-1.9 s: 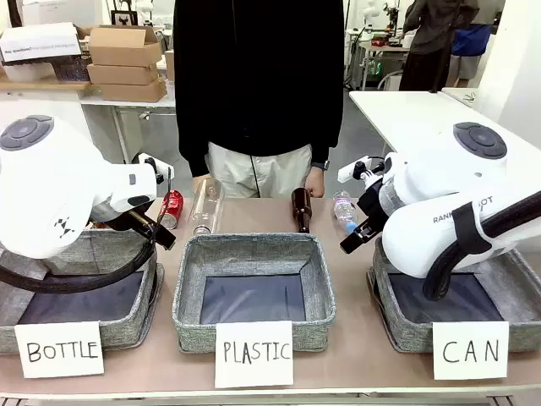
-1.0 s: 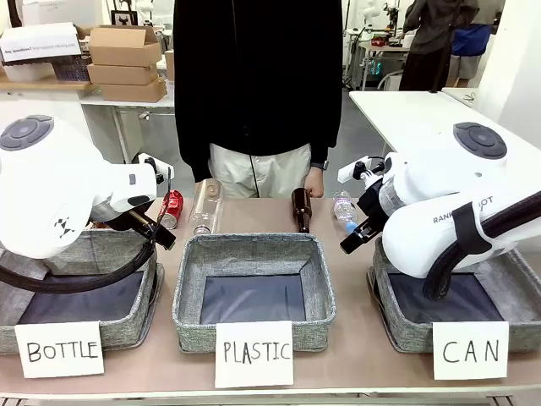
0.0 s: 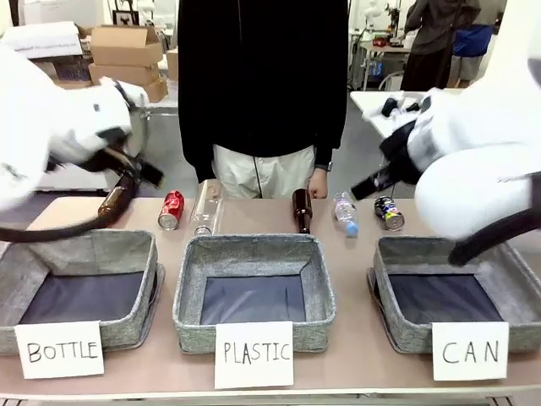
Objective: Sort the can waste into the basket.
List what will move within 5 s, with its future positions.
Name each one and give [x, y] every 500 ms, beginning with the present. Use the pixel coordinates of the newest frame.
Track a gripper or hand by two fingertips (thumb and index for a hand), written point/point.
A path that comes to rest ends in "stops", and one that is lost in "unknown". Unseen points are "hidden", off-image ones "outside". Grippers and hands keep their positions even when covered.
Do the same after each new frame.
brown glass bottle: [110, 208] [110, 208] [110, 208] [110, 208] [110, 208] [117, 197] [168, 121] [227, 31] [132, 168] [65, 273] [76, 293]
hand on the left: [214, 193]/[207, 202] [214, 195]/[207, 202] [213, 195]/[207, 202] [212, 194]/[205, 202] [169, 197]/[148, 202] [135, 189]/[103, 189] [184, 116]/[163, 115] [235, 30]/[228, 27] [148, 156]/[123, 155] [81, 260]/[43, 269] [117, 265]/[69, 270]
robot's left gripper: [159, 185]/[124, 170] [138, 160]/[99, 150] [135, 160]/[117, 177] [110, 123]/[117, 173] [110, 125]/[116, 176] stops
robot's right gripper: [384, 179]/[351, 194] [432, 147]/[393, 165] [388, 168]/[363, 155] [379, 167]/[378, 116] [380, 171]/[377, 121] [384, 171]/[381, 120] [396, 178]/[368, 154] [419, 178]/[382, 168] [434, 191]/[395, 187] [427, 201]/[390, 203] [421, 203]/[387, 206]

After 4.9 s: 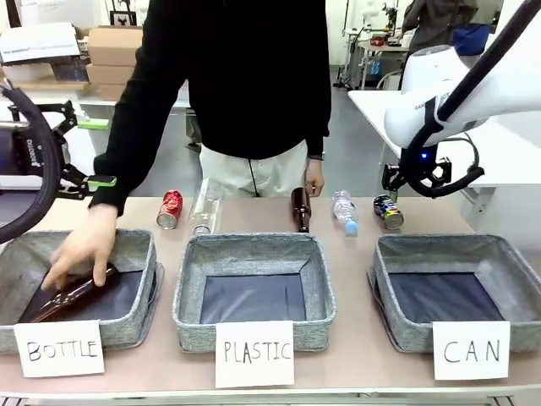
brown glass bottle: [302, 210] [302, 210] [302, 210] [302, 210] [302, 210] [300, 210] [277, 112] [254, 13] [239, 14] [181, 113] [135, 221]
dark patterned can: [389, 212] [389, 212] [389, 212] [387, 212] [387, 204] [419, 191] [451, 207] [459, 233] [454, 274] [459, 300] [465, 301]
hand on the left: [100, 283]/[44, 288] [188, 194]/[171, 199] [200, 191]/[192, 198] [197, 196]/[189, 204] [203, 196]/[196, 203] [209, 195]/[202, 202] [210, 194]/[202, 202] [221, 166]/[214, 173] [230, 61]/[234, 72] [184, 105]/[171, 115] [144, 217]/[113, 221]
hand on the right: [306, 187]/[309, 195] [302, 190]/[307, 199] [296, 188]/[301, 197] [293, 189]/[299, 198] [294, 186]/[300, 194] [289, 199]/[306, 207] [271, 114]/[284, 116] [254, 17]/[258, 13] [254, 45]/[260, 58] [286, 140]/[290, 154] [305, 188]/[308, 194]
robot's right gripper: [430, 199]/[394, 202] [407, 210]/[376, 213] [396, 218]/[385, 219] [388, 222]/[387, 222] [393, 221]/[380, 221] [417, 191]/[404, 190] [471, 224]/[461, 226] [472, 233]/[455, 242] [473, 231]/[455, 240] [472, 226]/[450, 231] [457, 187]/[456, 159]

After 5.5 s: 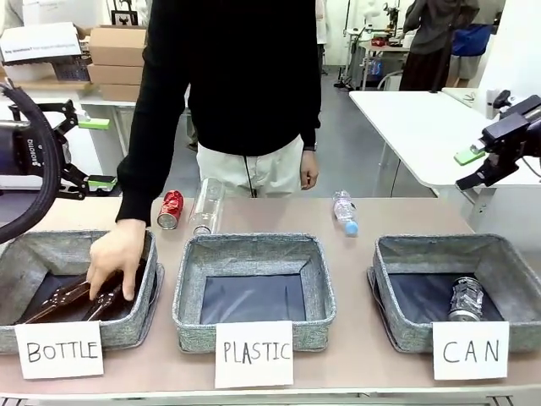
red soda can: [170, 210] [170, 210] [170, 210] [170, 210] [170, 210] [170, 210] [170, 210] [170, 210] [168, 209] [155, 195] [134, 173]
small water bottle with blue cap: [345, 212] [345, 212] [345, 212] [345, 212] [345, 212] [326, 199] [295, 176] [264, 154] [262, 237] [265, 298] [260, 296]
hand on the left: [128, 298]/[92, 297] [200, 133]/[200, 140] [201, 174]/[196, 183] [199, 194]/[191, 203] [201, 195]/[193, 203] [204, 194]/[196, 201] [205, 192]/[198, 200] [207, 191]/[200, 199] [208, 187]/[201, 196] [206, 187]/[199, 196] [203, 190]/[196, 199]
hand on the right: [303, 182]/[306, 189] [302, 191]/[307, 199] [298, 192]/[304, 199] [294, 193]/[301, 200] [298, 188]/[306, 194] [293, 176]/[301, 184] [280, 161]/[288, 174] [266, 146]/[274, 165] [262, 223]/[279, 247] [267, 261]/[287, 284] [274, 233]/[288, 249]
robot's left gripper: [108, 127]/[114, 178] [108, 127]/[114, 178] [108, 127]/[114, 178] [170, 150]/[148, 178] [177, 167]/[147, 175] [178, 180]/[148, 186] [184, 200]/[155, 204] [180, 213]/[163, 215] [177, 212]/[166, 214] [178, 210]/[163, 213] [171, 152]/[156, 158]

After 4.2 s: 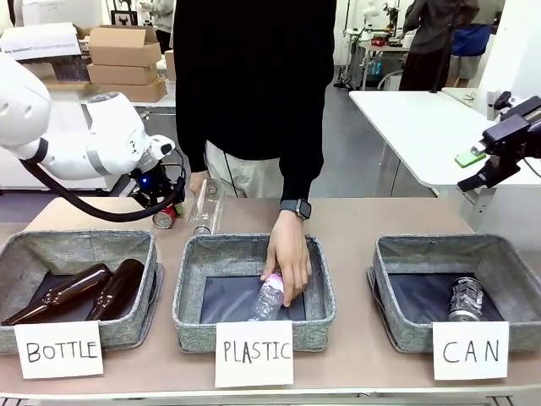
red soda can: [167, 209] [146, 186] [125, 164] [104, 141] [248, 175] [392, 208] [458, 244] [467, 275] [453, 282] [416, 292] [414, 291]
dark patterned can: [466, 301] [466, 301] [466, 301] [466, 301] [466, 301] [466, 301] [466, 301] [466, 301] [468, 299] [477, 290] [477, 289]
large clear plastic bottle: [207, 208] [207, 208] [207, 208] [207, 208] [207, 208] [207, 208] [207, 208] [217, 186] [257, 82] [252, 29] [247, 49]
small water bottle with blue cap: [268, 299] [263, 297] [258, 296] [254, 294] stops
hand on the left: [208, 185]/[201, 195] [205, 188]/[198, 197] [202, 191]/[195, 200] [200, 194]/[192, 202] [201, 193]/[193, 202] [202, 192]/[194, 201] [208, 193]/[193, 204] [226, 176]/[204, 187] [260, 87]/[254, 96] [237, 37]/[264, 48] [235, 57]/[261, 62]
hand on the right: [263, 278]/[287, 304] [270, 250]/[288, 270] [276, 221]/[289, 235] [283, 193]/[290, 200] [287, 192]/[293, 199] [291, 192]/[297, 199] [297, 191]/[303, 198] [304, 189]/[310, 197] stops
robot's left gripper: [174, 213]/[169, 214] [175, 202]/[161, 205] [158, 123]/[142, 133] [126, 141]/[109, 154] [159, 141]/[143, 153] [405, 204]/[385, 204] [494, 288]/[473, 276] [480, 289]/[464, 274] [482, 290]/[459, 266] [474, 276]/[445, 249] [352, 190]/[320, 186]
robot's right gripper: [460, 190]/[458, 165] [460, 190]/[458, 165] [460, 190]/[458, 165] [460, 190]/[458, 165] [464, 189]/[462, 164] outside outside outside outside outside outside

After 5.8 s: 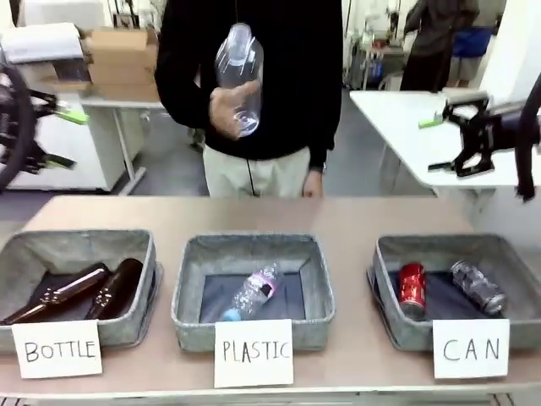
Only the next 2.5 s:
large clear plastic bottle: [239, 81] [239, 198] [239, 291] stops
small water bottle with blue cap: [254, 294] [272, 297] [287, 298] stops
hand on the left: [231, 90]/[257, 85] [235, 184]/[229, 201] [233, 239]/[207, 269] [209, 165]/[205, 181] [203, 194]/[196, 202] [204, 196]/[197, 204]
hand on the right: [304, 193]/[309, 200] [306, 192]/[311, 199] [307, 192]/[311, 198] [300, 191]/[305, 198] [291, 191]/[297, 198] [294, 192]/[300, 199]
robot's left gripper: [86, 122]/[76, 163] [103, 119]/[89, 157] stops

